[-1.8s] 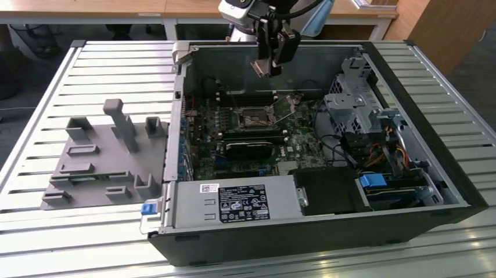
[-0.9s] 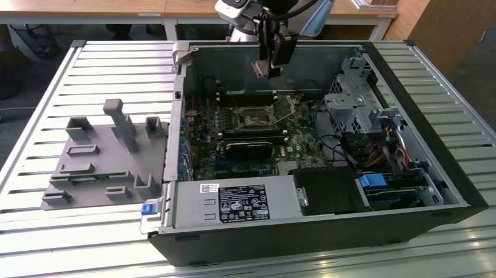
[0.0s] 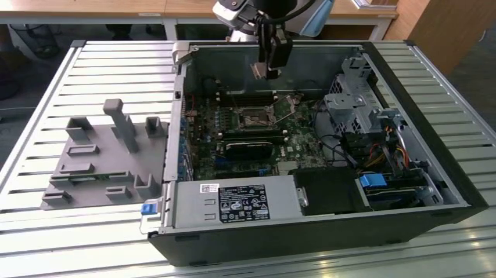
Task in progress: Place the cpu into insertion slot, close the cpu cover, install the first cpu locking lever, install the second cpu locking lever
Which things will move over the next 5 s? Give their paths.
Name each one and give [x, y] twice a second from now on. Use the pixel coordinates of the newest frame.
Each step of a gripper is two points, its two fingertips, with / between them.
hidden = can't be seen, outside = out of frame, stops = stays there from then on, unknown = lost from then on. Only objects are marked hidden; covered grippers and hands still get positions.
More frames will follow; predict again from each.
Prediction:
silver CPU chip: [264, 70] [264, 71] [264, 72] [264, 73] [264, 74] [264, 75] [264, 76] [264, 78] [263, 79] stops
gripper: [270, 86]/[264, 71] [269, 87]/[264, 72] [268, 88]/[264, 73] [268, 89]/[263, 74] [267, 90]/[263, 75] [267, 91]/[263, 76] [267, 92]/[263, 77] [267, 93]/[263, 78] [267, 94]/[263, 79] stops

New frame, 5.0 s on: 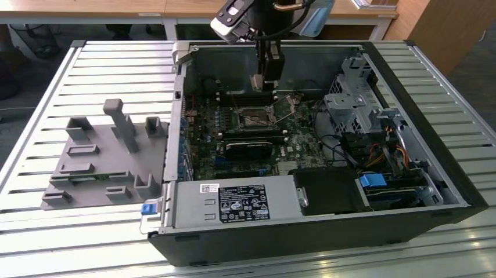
silver CPU chip: [263, 82] [263, 83] [263, 85] [263, 86] [262, 87] [262, 89] [262, 90] [262, 92] [262, 93] stops
gripper: [266, 97]/[263, 83] [266, 99]/[263, 84] [266, 100]/[263, 85] [266, 101]/[262, 87] [266, 102]/[262, 88] [266, 103]/[262, 89] [265, 105]/[262, 91] [265, 107]/[262, 92] [265, 108]/[262, 94] stops

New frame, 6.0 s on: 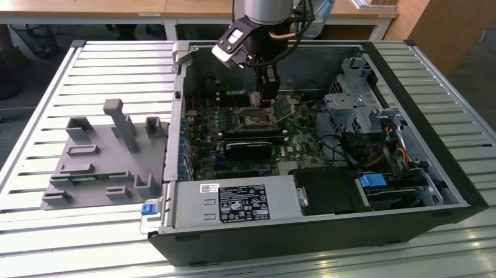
silver CPU chip: [261, 99] [261, 100] [260, 102] [260, 103] [260, 105] [260, 106] [259, 107] [259, 107] [258, 109] stops
gripper: [264, 113]/[261, 99] [264, 114]/[261, 100] [264, 116]/[260, 102] [263, 117]/[260, 103] [263, 118]/[260, 104] [263, 120]/[260, 106] [262, 120]/[259, 106] [261, 119]/[258, 105] [261, 120]/[258, 107] [259, 123]/[256, 109] [258, 124]/[256, 110]

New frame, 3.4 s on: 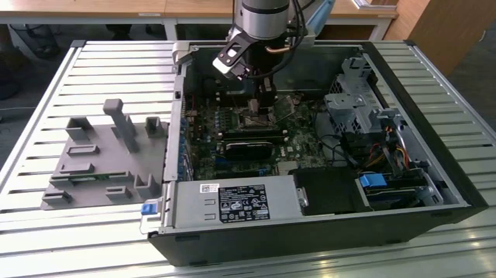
silver CPU chip: [259, 107] [258, 108] [257, 110] [257, 112] [256, 114] stops
gripper: [262, 119]/[259, 105] [261, 120]/[258, 107] [259, 122]/[257, 109] [258, 123]/[256, 110] [258, 125]/[255, 112] [257, 125]/[255, 112] stops

